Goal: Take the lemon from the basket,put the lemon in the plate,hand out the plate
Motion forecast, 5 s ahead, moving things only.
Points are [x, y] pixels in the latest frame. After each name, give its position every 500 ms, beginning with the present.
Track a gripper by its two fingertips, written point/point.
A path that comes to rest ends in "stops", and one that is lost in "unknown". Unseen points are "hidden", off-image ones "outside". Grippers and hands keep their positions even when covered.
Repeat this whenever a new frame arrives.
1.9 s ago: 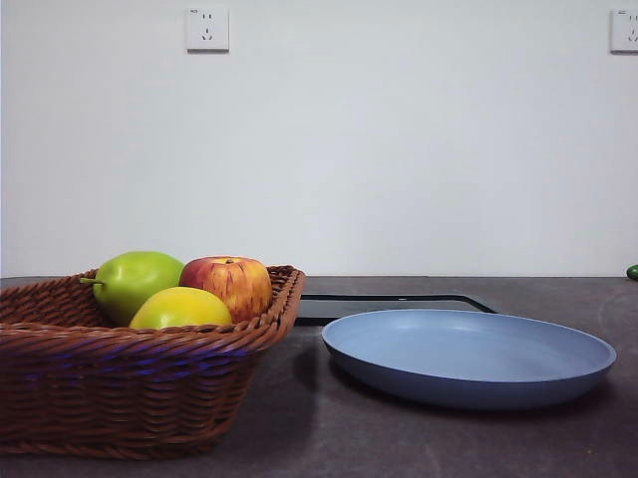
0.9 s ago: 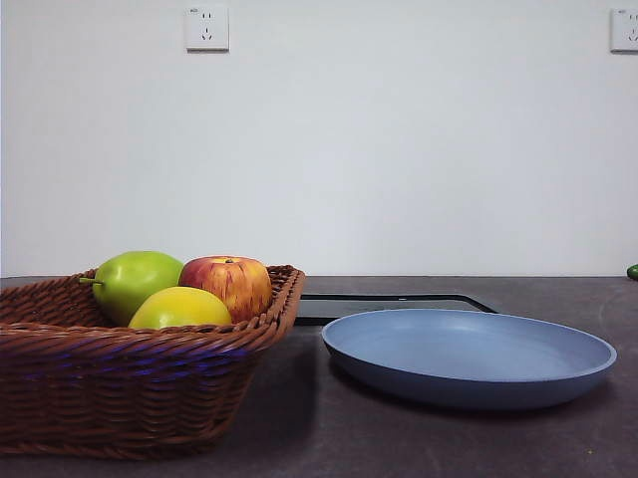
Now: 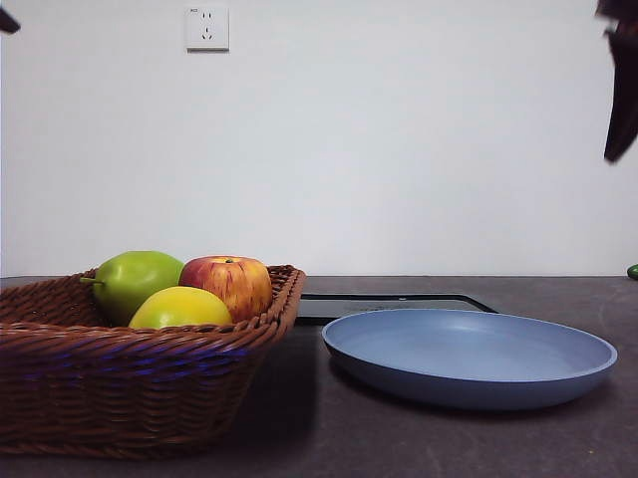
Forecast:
yellow lemon: [180, 327] [180, 327] [180, 327] [180, 327] [180, 327] [179, 326] [173, 326] [207, 168] [344, 12] [364, 103] [372, 166]
blue plate: [469, 357] [469, 357] [469, 357] [469, 357] [479, 258] [487, 177] [487, 179] [487, 192] [428, 226] [396, 210] [384, 213]
left gripper: [17, 29]/[85, 0] [48, 92]/[122, 30] [51, 109]/[128, 46] [49, 110]/[127, 49] [74, 143]/[161, 80] [108, 297]/[213, 271] [112, 343]/[229, 337] [161, 183]/[263, 178] [325, 58]/[398, 15] [330, 138]/[419, 112] [329, 184]/[426, 163]
right gripper: [609, 161]/[636, 179] [571, 255]/[631, 278] [561, 326]/[613, 337] [573, 345]/[587, 349] [586, 240]/[592, 243] [594, 157]/[600, 160] [596, 158]/[602, 161] [594, 171]/[600, 174] [538, 210]/[544, 213] [514, 199]/[521, 202] [504, 198]/[511, 201]

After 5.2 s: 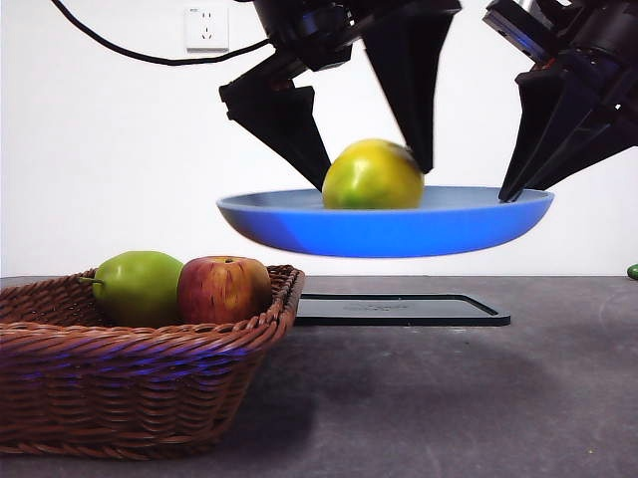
yellow lemon: [373, 182] [381, 189] [356, 228] [359, 281] [369, 281] stops
blue plate: [385, 219] [395, 218] [400, 240] [404, 289] [409, 294] stops
left gripper: [328, 192]/[426, 171] [324, 92]/[431, 44] [278, 60]/[376, 24] [269, 57]/[363, 25] [270, 57]/[362, 25] [305, 49]/[321, 45] outside [93, 27]/[99, 19] [62, 32]/[67, 22] [64, 36]/[69, 26] outside
right gripper: [503, 200]/[510, 203] [505, 200]/[511, 203] [486, 224]/[492, 227] [479, 279]/[486, 282] [468, 239]/[506, 261] [512, 7]/[526, 13] outside [608, 4]/[613, 5] [630, 18]/[635, 21] stops

